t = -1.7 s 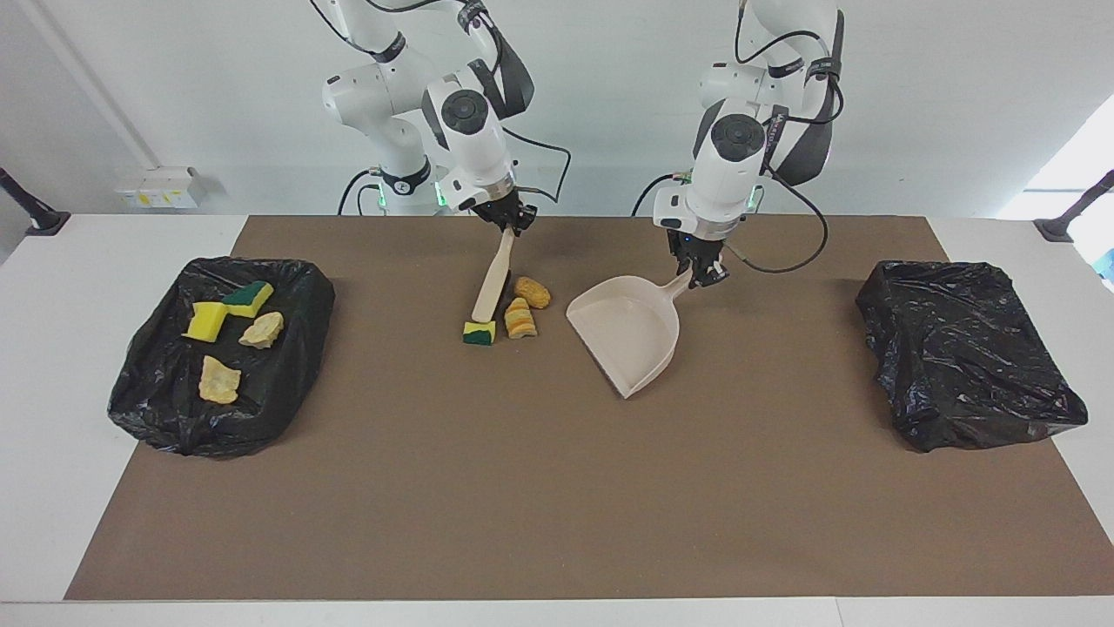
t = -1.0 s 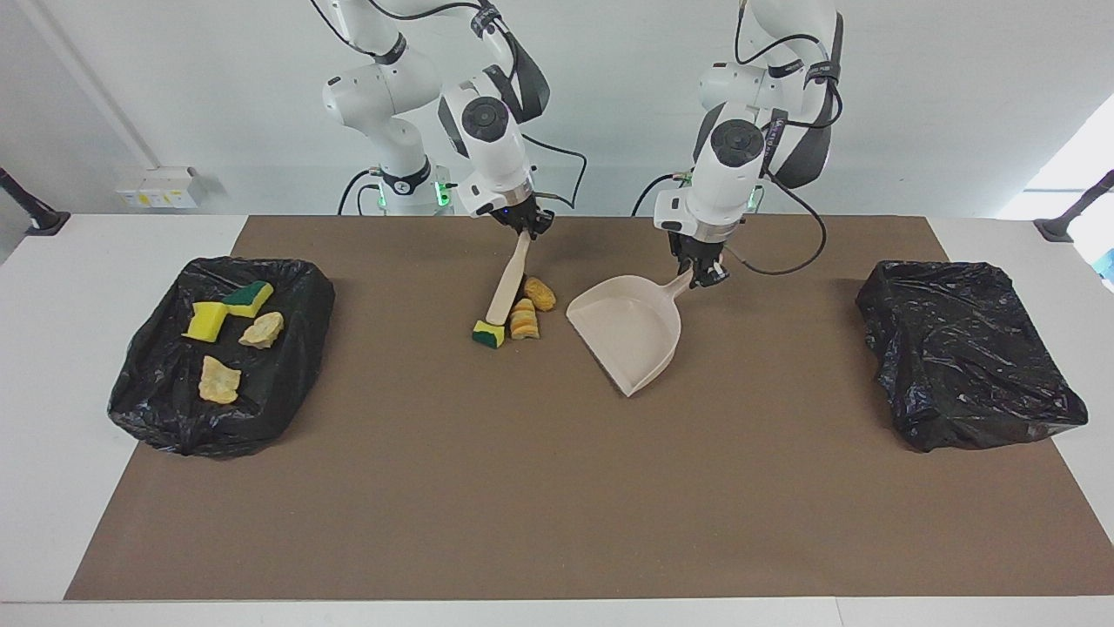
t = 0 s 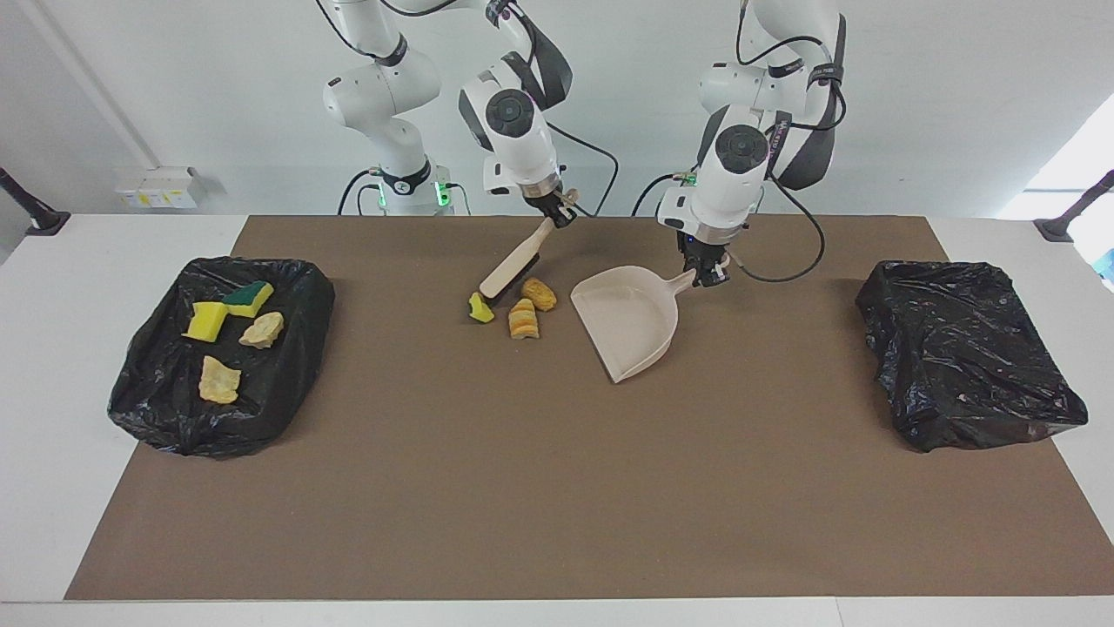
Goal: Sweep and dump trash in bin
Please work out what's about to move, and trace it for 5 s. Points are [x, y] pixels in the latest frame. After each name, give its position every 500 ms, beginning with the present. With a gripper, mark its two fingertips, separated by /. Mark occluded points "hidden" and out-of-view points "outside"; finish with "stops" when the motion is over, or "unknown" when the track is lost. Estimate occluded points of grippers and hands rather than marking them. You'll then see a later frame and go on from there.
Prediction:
beige hand brush: [517, 261] [538, 278] [541, 292] [497, 304] [476, 317] [471, 317] [451, 321] [474, 323] [510, 327] [555, 316] [584, 302]
yellow and green sponge piece: [480, 308] [499, 320] [500, 350] [479, 374] [473, 386] [476, 388] [464, 391] [476, 382] [493, 366] [518, 345] [533, 340]
striped croissant piece: [524, 319] [527, 334] [536, 357] [538, 361] [538, 361] [538, 361] [538, 361] [538, 361] [550, 356] [592, 341] [648, 324]
golden brown bread roll: [540, 294] [556, 309] [560, 321] [560, 322] [560, 322] [560, 322] [560, 322] [560, 322] [564, 318] [576, 305] [592, 296]
robot's right gripper: [551, 218]/[560, 225] [572, 233]/[580, 239] [570, 249]/[580, 254] [506, 251]/[518, 254] [471, 266]/[484, 267] [463, 259]/[477, 256] [407, 275]/[419, 269] [451, 278]/[462, 272] [473, 290]/[484, 286] [534, 269]/[545, 265] [578, 253]/[590, 249]

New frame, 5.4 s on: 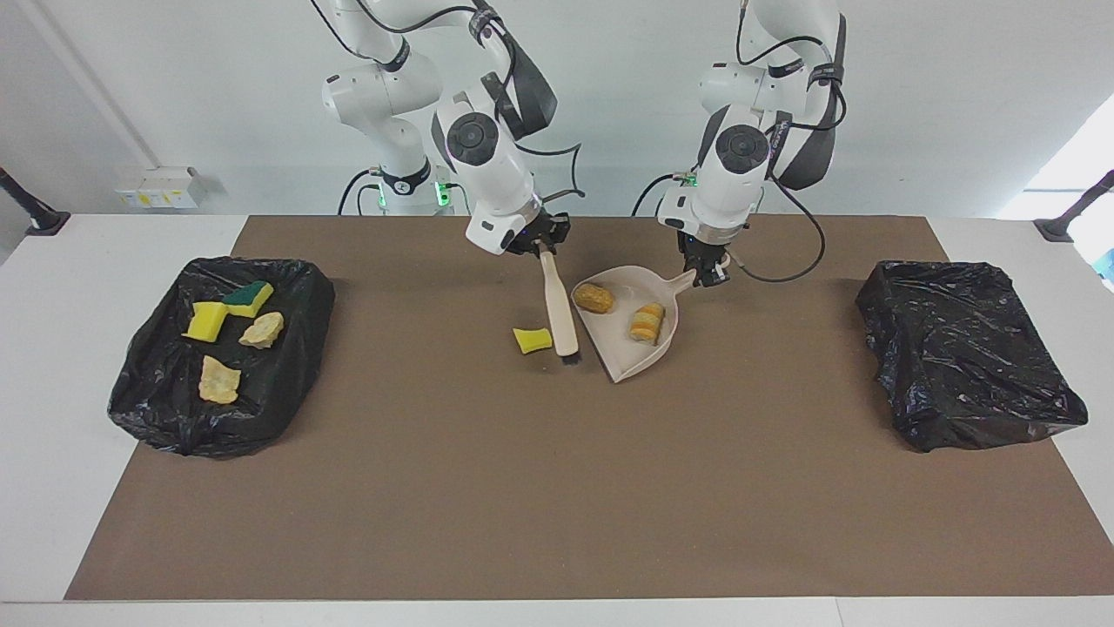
beige hand brush: [559, 305] [465, 327] [491, 324] [568, 317] [579, 305] [548, 295] [566, 275] [587, 265] stops
beige dustpan: [628, 319] [628, 319] [630, 322] [630, 322] [640, 329] [669, 341] [726, 344] [826, 323] [939, 292] [1003, 270] [1048, 275]
yellow and green sponge piece: [533, 340] [533, 340] [533, 340] [617, 338] [632, 343] [667, 356] [724, 360] [824, 342] [937, 311] [1003, 290] [1040, 301]
striped croissant piece: [648, 324] [648, 324] [646, 327] [648, 327] [661, 331] [695, 342] [752, 343] [848, 320] [955, 286] [1018, 263] [1061, 271]
golden brown bread roll: [594, 298] [594, 298] [592, 303] [594, 303] [614, 306] [643, 320] [691, 324] [782, 307] [887, 282] [951, 268] [996, 277]
robot's left gripper: [689, 273]/[697, 285] [689, 275]/[697, 287] [688, 279]/[697, 290] [688, 279]/[697, 290] [692, 281]/[702, 291] [716, 288]/[728, 298] [771, 283]/[785, 293] [856, 254]/[872, 264] [957, 217]/[974, 224] [1028, 178]/[1047, 182] [1072, 193]/[1093, 197]
robot's right gripper: [540, 256]/[551, 252] [456, 275]/[469, 273] [477, 277]/[489, 276] [552, 271]/[563, 269] [570, 258]/[581, 255] [518, 248]/[530, 246] [562, 225]/[574, 224] [582, 227]/[593, 226] [566, 218]/[599, 218] [519, 208]/[567, 205] [419, 225]/[473, 211]

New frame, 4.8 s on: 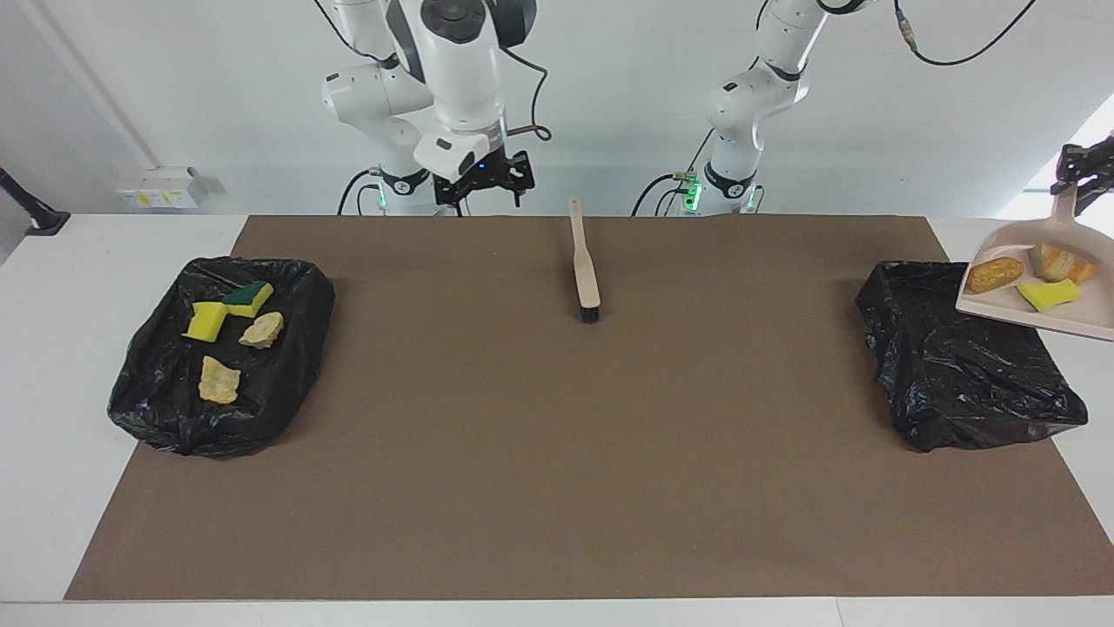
beige dustpan: [1046, 273] [1052, 279] [1058, 284] [1056, 296] [1060, 296] [1055, 301] [1030, 313] [978, 324] [882, 347] [783, 368] [679, 404]
yellow and green sponge piece: [1048, 294] [1027, 313] [1006, 331] [996, 334] [995, 333] [994, 333] hidden hidden hidden [994, 333] [994, 333]
striped croissant piece: [1062, 265] [1061, 282] [1060, 299] [1001, 351] [975, 367] [966, 371] [966, 371] [966, 371] hidden [966, 371] [966, 371]
golden brown bread roll: [994, 275] [1000, 280] [1006, 284] [971, 325] [948, 344] [936, 352] [936, 352] [936, 352] hidden [936, 352] [936, 352]
robot's left gripper: [1060, 189]/[1080, 192] [1088, 191]/[1111, 196] [1112, 192]/outside [1112, 204]/outside outside outside [1081, 216]/[1107, 222] [993, 229]/[1018, 233] [878, 254]/[900, 257] [768, 277]/[788, 279] [666, 308]/[684, 310]
robot's right gripper: [464, 213]/[516, 204] [353, 235]/[411, 220] [274, 236]/[338, 231] [262, 237]/[325, 237] [253, 226]/[316, 226] [254, 229]/[316, 229] [254, 229]/[316, 229] [256, 229]/[317, 229] [253, 230]/[315, 229] [248, 236]/[311, 236] [248, 238]/[311, 238]

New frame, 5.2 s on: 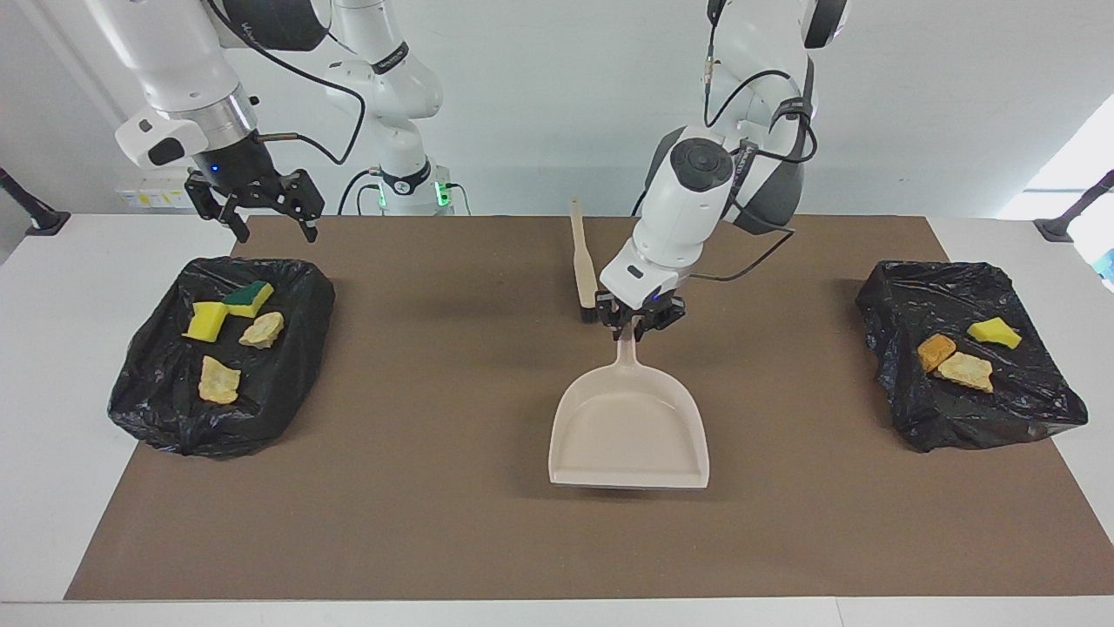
beige dustpan: [628, 421] [601, 423] [578, 425] stops
robot's left gripper: [621, 335]/[639, 336] [581, 346]/[598, 348] [574, 351]/[590, 353] [573, 355]/[589, 356] [579, 346]/[628, 350] [641, 326]/[692, 328] [710, 311]/[759, 315] [765, 298]/[813, 303] [814, 292]/[863, 300] [844, 275]/[895, 286] [875, 263]/[932, 277]

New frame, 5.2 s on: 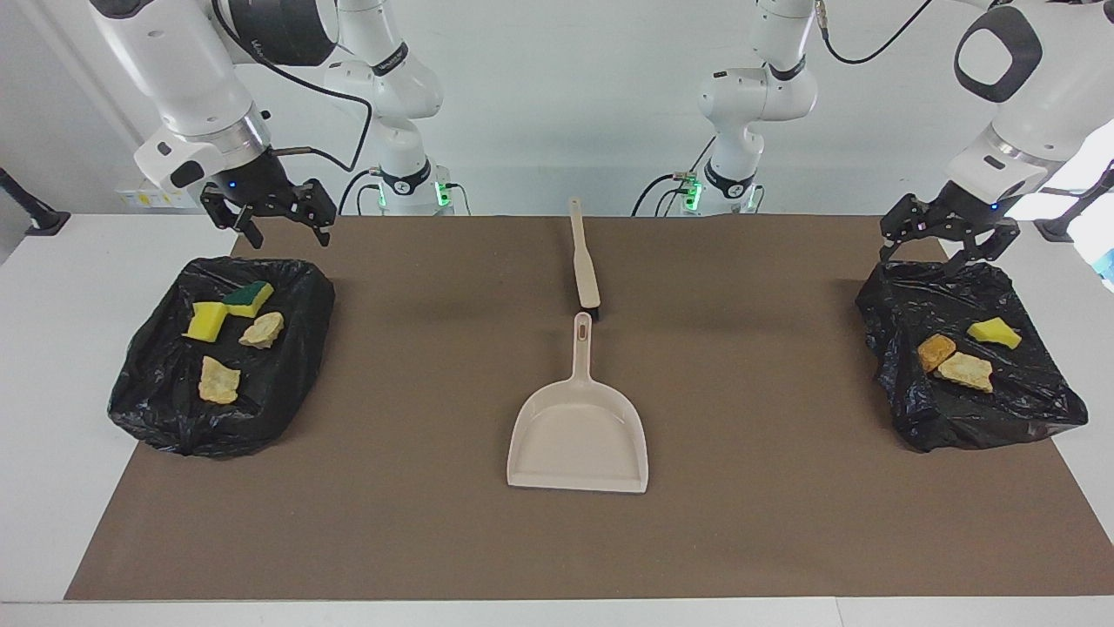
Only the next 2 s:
robot's left gripper: [889, 257]/[949, 270] [902, 239]/[968, 249] [871, 206]/[931, 212] [863, 203]/[924, 209] [853, 205]/[914, 210]

